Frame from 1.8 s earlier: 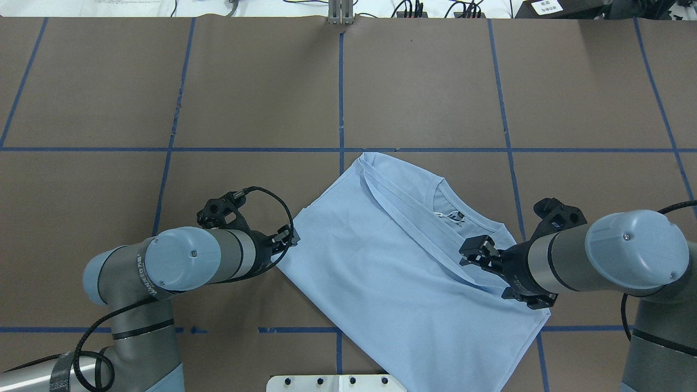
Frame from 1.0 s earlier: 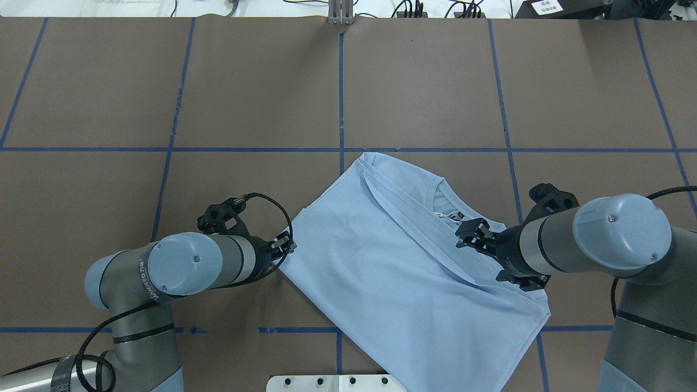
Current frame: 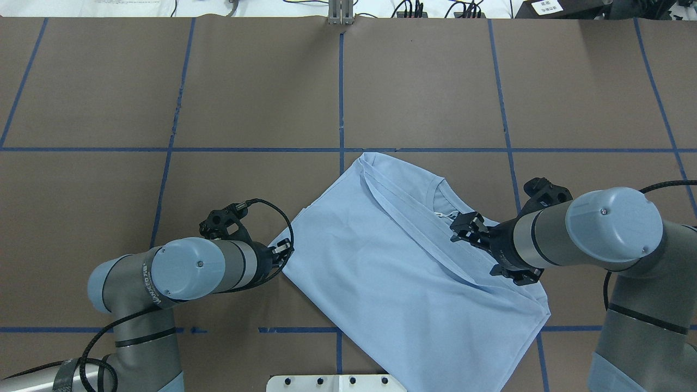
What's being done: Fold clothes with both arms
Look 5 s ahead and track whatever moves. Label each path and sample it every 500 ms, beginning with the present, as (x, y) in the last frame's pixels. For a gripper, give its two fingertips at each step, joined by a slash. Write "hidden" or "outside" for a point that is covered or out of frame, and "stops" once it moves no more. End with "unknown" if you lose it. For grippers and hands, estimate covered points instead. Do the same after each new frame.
light blue T-shirt: (411, 273) (406, 271) (379, 256) (361, 226) (349, 206) stops
robot's left gripper: (276, 263)/(288, 256) (284, 257)/(284, 257) (259, 194)/(260, 194) (275, 119)/(275, 118) (281, 104)/(282, 103) (269, 112)/(285, 102) (256, 122)/(273, 112) stops
robot's right gripper: (455, 239)/(491, 269) (455, 238)/(490, 269) (455, 237)/(491, 268) (452, 224)/(487, 255) (441, 219)/(476, 249) (406, 231)/(442, 255) (392, 257)/(429, 267) (381, 260)/(416, 268) (387, 261)/(407, 266) (390, 263)/(405, 267) (402, 267)/(402, 267)

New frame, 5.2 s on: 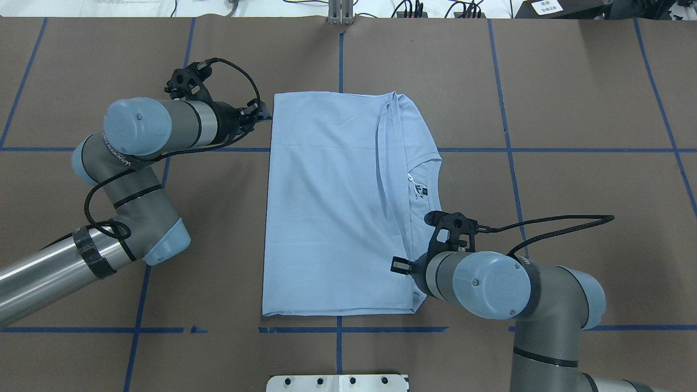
robot's left gripper: (253, 126)/(269, 116) (253, 126)/(269, 116) (253, 126)/(269, 115) (254, 125)/(270, 115) (256, 132)/(272, 120) (257, 136)/(274, 124) (257, 137)/(274, 125) (257, 138)/(274, 126) (256, 142)/(273, 130) (274, 215)/(292, 201) (267, 301)/(286, 284)
robot's right gripper: (409, 268)/(409, 268) (418, 272)/(419, 273) (406, 269)/(431, 277) (404, 268)/(430, 283) (403, 276)/(429, 292) (402, 278)/(429, 294) (404, 279)/(430, 295) (407, 280)/(426, 293) (412, 286)/(413, 287) stops

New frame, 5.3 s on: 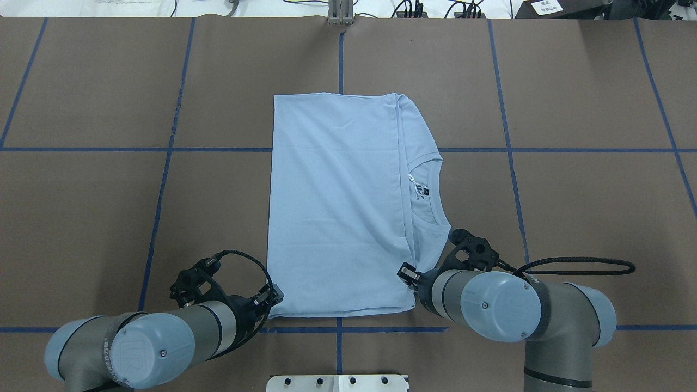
light blue T-shirt: (352, 207) (352, 207) (352, 207) (352, 209) (352, 211) (351, 220) (351, 223) (353, 199) (353, 193) stops
robot's left gripper: (262, 313)/(281, 296) (262, 319)/(282, 303) (265, 321)/(281, 307) (275, 312)/(275, 311) (276, 315)/(276, 314) (273, 329)/(274, 329) (277, 249)/(277, 248) (272, 183)/(273, 183) (274, 144)/(275, 143) (271, 126)/(272, 126) (246, 107)/(273, 92)
robot's right gripper: (412, 284)/(414, 285) (412, 284)/(414, 285) (412, 284)/(414, 285) (412, 284)/(414, 285) (411, 290)/(412, 291) (418, 313)/(419, 314) (417, 242)/(418, 243) (409, 173)/(410, 175) (404, 157)/(405, 158) (403, 143)/(405, 144) (408, 93)/(432, 107)

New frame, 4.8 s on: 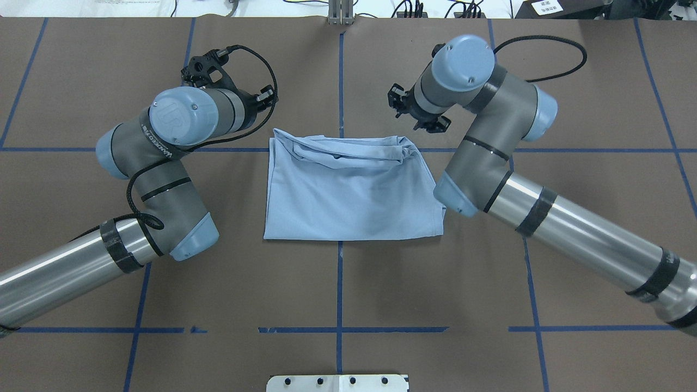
robot's left gripper: (257, 112)/(270, 105) (248, 110)/(281, 92) (250, 109)/(285, 91) (248, 111)/(282, 92) (248, 110)/(283, 91) (248, 110)/(283, 90) (246, 111)/(281, 92) stops
robot's right gripper: (401, 118)/(414, 126) (407, 88)/(440, 107) (388, 147)/(396, 151) (374, 171)/(374, 171) (378, 158)/(378, 158) (399, 100)/(399, 100) (377, 113)/(377, 113) (361, 168)/(361, 168) (359, 179)/(359, 179) (369, 142)/(369, 142) (386, 101)/(386, 101)

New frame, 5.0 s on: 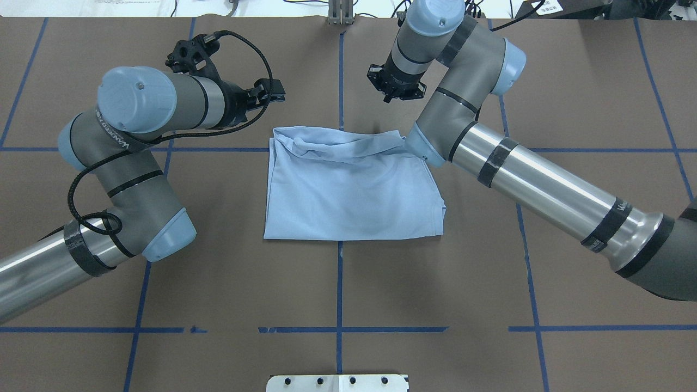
light blue T-shirt: (351, 187) (351, 187) (351, 187) (351, 187) (347, 181) (341, 172) stops
robot's left gripper: (248, 117)/(283, 99) (281, 152)/(308, 139) (319, 164)/(320, 164) (329, 166)/(330, 166) (304, 119)/(305, 119) (280, 86)/(281, 86) (227, 93)/(228, 93) (112, 118)/(112, 118) outside outside outside
robot's right gripper: (388, 99)/(388, 99) (434, 91)/(434, 91) (481, 103)/(481, 103) (493, 110)/(493, 110) (493, 113)/(493, 113) (494, 117)/(494, 117) (535, 116)/(535, 116) (633, 115)/(633, 115) outside outside outside

